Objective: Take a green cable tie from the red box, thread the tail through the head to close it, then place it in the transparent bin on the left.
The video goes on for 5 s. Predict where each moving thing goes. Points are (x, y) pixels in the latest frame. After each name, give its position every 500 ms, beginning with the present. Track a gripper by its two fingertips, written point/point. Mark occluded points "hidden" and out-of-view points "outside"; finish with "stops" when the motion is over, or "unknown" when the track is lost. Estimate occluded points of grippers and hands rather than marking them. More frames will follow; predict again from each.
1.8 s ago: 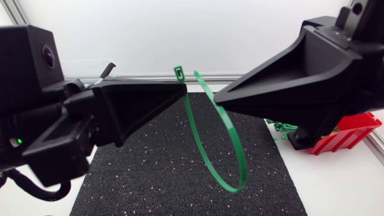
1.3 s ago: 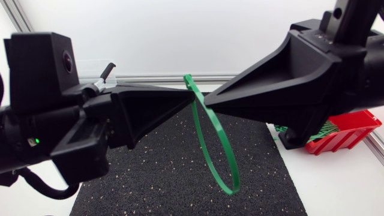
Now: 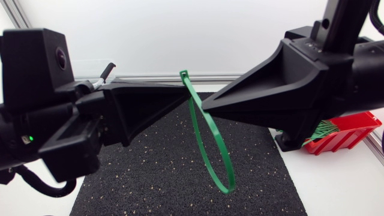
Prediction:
robot's left gripper: (192, 94)/(192, 94) (192, 94)/(192, 94) (195, 98)/(195, 98) (203, 102)/(203, 102) (200, 98)/(201, 99) (198, 97)/(198, 97) (197, 102)/(198, 103) (200, 104)/(200, 105) (199, 111)/(200, 111) (197, 114)/(197, 114) (198, 116)/(198, 116)
robot's right gripper: (198, 108)/(198, 108) (201, 104)/(201, 104) (200, 103)/(200, 103) (191, 102)/(191, 102) (194, 85)/(194, 85) (195, 92)/(195, 92) (195, 96)/(195, 96) (198, 98)/(198, 98) (184, 98)/(184, 98) (184, 103)/(184, 103) (190, 108)/(190, 108)

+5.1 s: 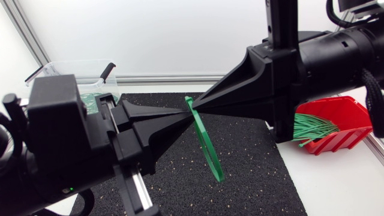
green cable tie: (206, 139) (209, 137) (209, 137) (210, 136) (211, 143) (212, 156) (202, 150) (193, 158) (191, 156) (192, 156) (195, 156)
robot's left gripper: (198, 116)/(198, 116) (197, 115)/(197, 116) (198, 116)/(198, 116) (197, 115)/(197, 115) (199, 122)/(199, 123) (202, 135)/(202, 135) (196, 131)/(196, 132) (186, 138)/(186, 139) (187, 140)/(187, 140) (189, 142)/(189, 142) (189, 142)/(189, 143)
robot's right gripper: (190, 108)/(190, 108) (192, 108)/(194, 112) (190, 110)/(194, 119) (190, 108)/(195, 119) (205, 88)/(210, 102) (196, 89)/(201, 103) (187, 103)/(193, 115) (186, 112)/(191, 122) (181, 116)/(185, 124) (177, 123)/(181, 129) (179, 127)/(179, 128)

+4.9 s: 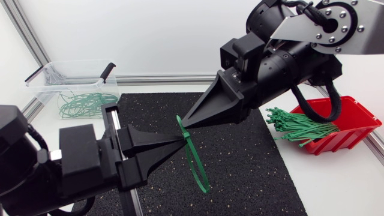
green cable tie: (194, 156) (196, 157) (197, 160) (198, 163) (203, 164) (202, 156) (170, 126) (105, 62) (76, 52) (89, 103) (90, 104)
robot's left gripper: (189, 142)/(189, 142) (190, 143)/(190, 143) (193, 146)/(193, 146) (194, 148)/(194, 149) (200, 153)/(200, 154) (210, 163)/(210, 163) (170, 124)/(171, 124) (89, 47)/(89, 47) (68, 30)/(68, 30) (76, 73)/(91, 73) (61, 75)/(87, 76)
robot's right gripper: (179, 126)/(180, 128) (178, 127)/(180, 129) (176, 129)/(179, 132) (177, 131)/(180, 134) (183, 132)/(183, 132) (183, 125)/(183, 125) (188, 133)/(202, 141) (199, 133)/(218, 136) (206, 138)/(225, 136) (214, 139)/(233, 136) (266, 113)/(286, 114)

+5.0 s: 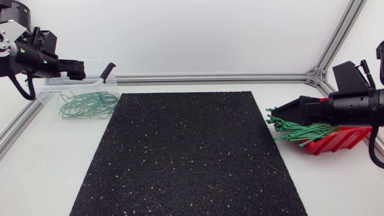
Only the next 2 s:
robot's left gripper: (61, 75)/(87, 76) (59, 102)/(88, 104) (41, 114)/(74, 113) (39, 124)/(74, 123) (46, 135)/(80, 136)
robot's right gripper: (266, 113)/(286, 114) (295, 124)/(324, 121) (299, 128)/(333, 125) (300, 130)/(335, 129) (300, 131)/(335, 130)

